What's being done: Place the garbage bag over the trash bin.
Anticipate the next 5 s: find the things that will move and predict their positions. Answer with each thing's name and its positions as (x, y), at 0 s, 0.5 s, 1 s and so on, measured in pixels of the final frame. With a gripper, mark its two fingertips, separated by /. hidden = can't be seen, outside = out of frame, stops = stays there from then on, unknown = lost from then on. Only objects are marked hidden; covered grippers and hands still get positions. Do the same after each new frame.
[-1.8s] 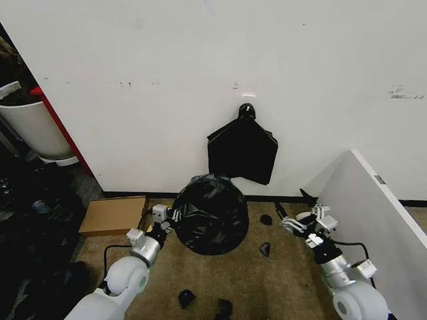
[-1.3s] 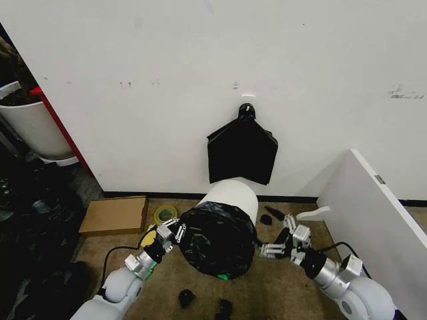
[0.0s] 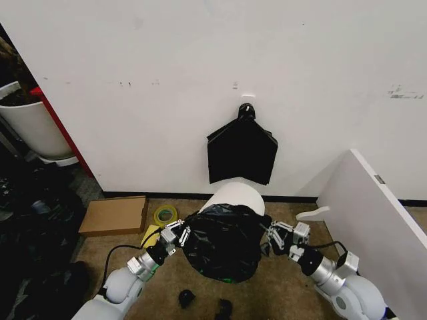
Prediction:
black garbage bag: (224, 241) (226, 244) (224, 238) (220, 226) (225, 223) (235, 230) (239, 235) (239, 237) (235, 235) (234, 235) (238, 235)
white trash bin: (225, 231) (227, 234) (225, 230) (222, 223) (225, 221) (233, 227) (238, 232) (238, 232) (234, 231) (233, 230) (237, 231)
robot's left gripper: (198, 213)/(199, 214) (203, 217)/(203, 218) (188, 203)/(188, 204) (181, 199)/(181, 199) (194, 211)/(194, 211) (207, 215)/(207, 215) (207, 218)/(207, 218) (205, 219)/(206, 219) (204, 217)/(204, 217) (207, 216)/(207, 216) (207, 216)/(208, 217)
robot's right gripper: (253, 215)/(253, 215) (261, 214)/(261, 214) (274, 203)/(269, 205) (251, 215)/(238, 222) (232, 230)/(232, 230) (235, 227)/(235, 227) (236, 208)/(236, 208) (243, 206)/(243, 206) (231, 232)/(230, 232) (227, 241)/(226, 241) (241, 223)/(241, 223)

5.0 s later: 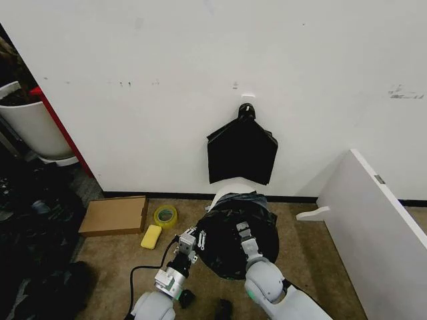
black garbage bag: (238, 235) (236, 233) (237, 238) (231, 233) (223, 222) (226, 236) (229, 249) (232, 262) (233, 258) (220, 233) (206, 214)
white trash bin: (237, 231) (235, 229) (237, 233) (231, 228) (224, 221) (228, 232) (232, 242) (236, 252) (237, 249) (222, 230) (210, 216)
robot's left gripper: (207, 216)/(208, 217) (205, 216)/(205, 216) (209, 219)/(209, 219) (203, 217)/(204, 217) (192, 206)/(192, 206) (197, 217)/(197, 217) (204, 226)/(204, 226) (206, 229)/(206, 229) (212, 234)/(212, 234) (186, 216)/(186, 216) (183, 221)/(183, 221)
robot's right gripper: (241, 223)/(241, 223) (236, 217)/(236, 217) (232, 208)/(232, 208) (235, 208)/(235, 208) (219, 218)/(219, 218) (259, 176)/(253, 178) (248, 201)/(233, 217) (264, 200)/(249, 222) (271, 203)/(261, 225) (276, 180)/(263, 189) (258, 200)/(235, 218)

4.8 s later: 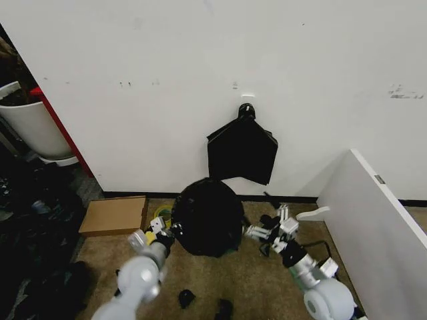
black garbage bag: (208, 217) (203, 210) (201, 205) (205, 203) (205, 208) (202, 224) (206, 244) (208, 248) stops
white trash bin: (209, 218) (210, 213) (212, 210) (215, 208) (212, 212) (202, 226) (207, 247) (208, 251) stops
robot's left gripper: (183, 221)/(183, 221) (180, 219)/(180, 219) (181, 218)/(181, 218) (185, 218)/(185, 218) (184, 217)/(184, 217) (173, 227)/(173, 227) (179, 242)/(179, 242) (179, 245)/(185, 244) (152, 221)/(174, 217) (150, 186)/(177, 187) (147, 186)/(174, 186)
robot's right gripper: (260, 196)/(237, 213) (258, 206)/(235, 226) (249, 211)/(227, 228) (260, 212)/(238, 226) (259, 220)/(241, 244) (279, 196)/(254, 210) (268, 196)/(243, 212) (265, 197)/(241, 212) (273, 194)/(247, 207) (315, 200)/(284, 199) (315, 201)/(283, 204)

